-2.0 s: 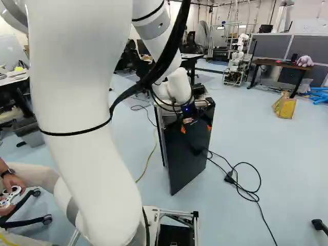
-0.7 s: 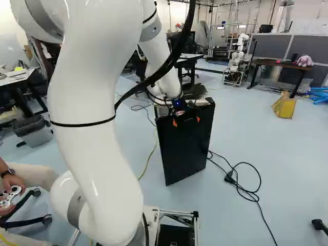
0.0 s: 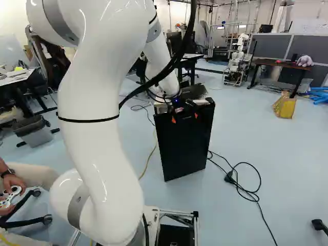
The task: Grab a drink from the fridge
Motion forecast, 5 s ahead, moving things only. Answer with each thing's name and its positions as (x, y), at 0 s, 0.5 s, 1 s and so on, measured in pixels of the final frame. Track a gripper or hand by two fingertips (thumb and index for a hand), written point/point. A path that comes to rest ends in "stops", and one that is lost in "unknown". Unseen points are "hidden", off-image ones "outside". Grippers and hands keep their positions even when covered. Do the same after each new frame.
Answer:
robot gripper: (174, 123)/(196, 118) (174, 121)/(195, 116) (173, 120)/(194, 114) (173, 118)/(194, 113) (173, 117)/(193, 112) (173, 117)/(193, 111) (173, 116)/(193, 111) (173, 116)/(193, 110) (173, 116)/(192, 111) (171, 119)/(191, 114) (166, 119)/(186, 114)

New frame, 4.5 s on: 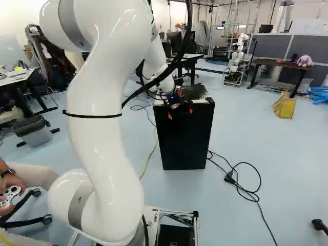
robot gripper: (171, 119)/(191, 114) (166, 119)/(186, 114) (161, 118)/(180, 115) (163, 110)/(181, 110) (170, 98)/(186, 101) (170, 92)/(186, 95) stops

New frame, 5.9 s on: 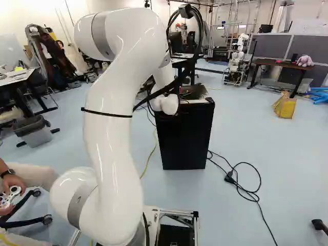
red soda can: (177, 93) (177, 93) (179, 90) (179, 86) (179, 84) (177, 84) (172, 87) (166, 93) (158, 102) (153, 111) (151, 116)
white game controller: (9, 196) (9, 196) (9, 196) (9, 196) (8, 197) (6, 196) (4, 190) (4, 185) (4, 183) hidden hidden
robot gripper: (172, 91)/(189, 93) (173, 91)/(187, 93) (175, 89)/(183, 90) (175, 85)/(184, 86) (175, 83)/(183, 84) (173, 83)/(182, 84) (168, 86)/(177, 88) (161, 92)/(171, 94) (154, 102)/(164, 103) (148, 110)/(159, 111) (145, 115)/(157, 117)
hand on the left: (3, 198)/(13, 206) (2, 198)/(13, 206) (2, 198)/(12, 206) (2, 200)/(13, 206) (3, 203)/(11, 206) (1, 201)/(6, 207) (0, 195)/(5, 201) (0, 190)/(4, 196) (0, 188)/(5, 193) outside outside
hand on the right: (8, 194)/(21, 194) (7, 195)/(21, 194) (7, 194)/(21, 194) (9, 193)/(21, 194) (11, 192)/(20, 195) (11, 192)/(17, 195) (9, 186)/(16, 189) (8, 181)/(16, 184) (8, 179)/(16, 182) outside outside

